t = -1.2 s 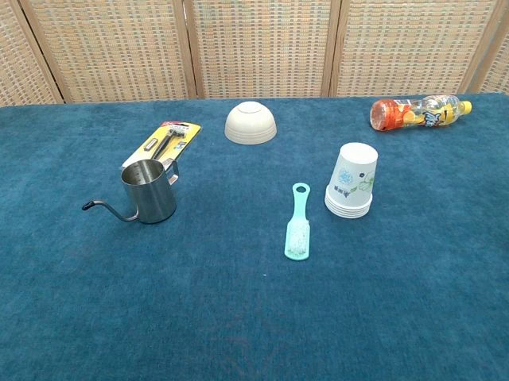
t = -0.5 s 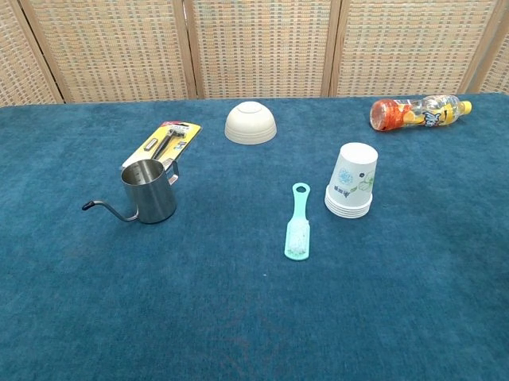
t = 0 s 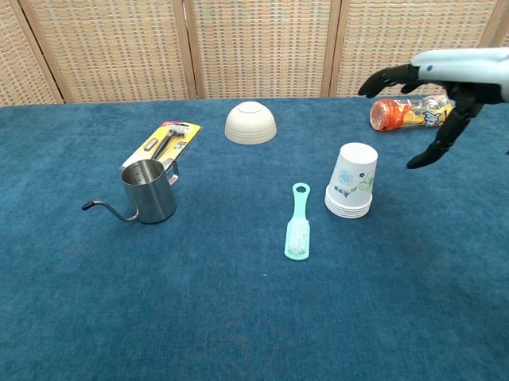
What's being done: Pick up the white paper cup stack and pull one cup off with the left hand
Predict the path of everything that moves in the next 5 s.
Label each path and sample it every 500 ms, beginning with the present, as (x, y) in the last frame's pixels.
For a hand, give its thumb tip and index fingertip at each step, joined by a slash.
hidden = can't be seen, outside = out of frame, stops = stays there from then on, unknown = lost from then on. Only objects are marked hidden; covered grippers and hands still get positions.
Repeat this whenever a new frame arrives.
white paper cup stack: (352, 180) (354, 183) (351, 176) (336, 133) (306, 79) (282, 67) (281, 64) (284, 64) (286, 64) (305, 59) (337, 60)
single white paper cup: (350, 186) (352, 188) (349, 181) (331, 137) (299, 83) (275, 71) (274, 67) (276, 67) (277, 66) (244, 61) (177, 58)
left robot hand: outside outside outside outside (111, 55)/(119, 0) (169, 64)/(177, 16) (227, 69)/(232, 33) (240, 62)/(241, 42) (240, 57)/(240, 45) (207, 51)/(207, 38) (139, 47)/(139, 32)
right robot hand: (407, 166)/(359, 94) (379, 186)/(349, 131) (362, 187)/(346, 142) (345, 142)/(343, 103) (315, 83)/(327, 56) (289, 67)/(307, 48) (286, 64)/(305, 49) (289, 63)/(307, 50) (290, 62)/(308, 50) (308, 59)/(326, 47) (339, 61)/(355, 46)

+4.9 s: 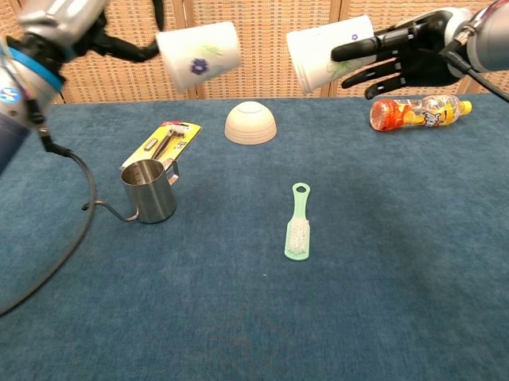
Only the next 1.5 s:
white paper cup stack: (330, 54) (367, 82) (391, 116) (426, 158)
single white paper cup: (199, 56) (87, 70) (33, 150) (42, 170)
left robot hand: (161, 45)/(161, 30) (51, 54)/(52, 41) (2, 129)/(9, 122) (0, 91)/(17, 49)
right robot hand: (332, 55)/(348, 41) (370, 88)/(380, 64) (396, 129)/(398, 86) (425, 119)/(410, 42)

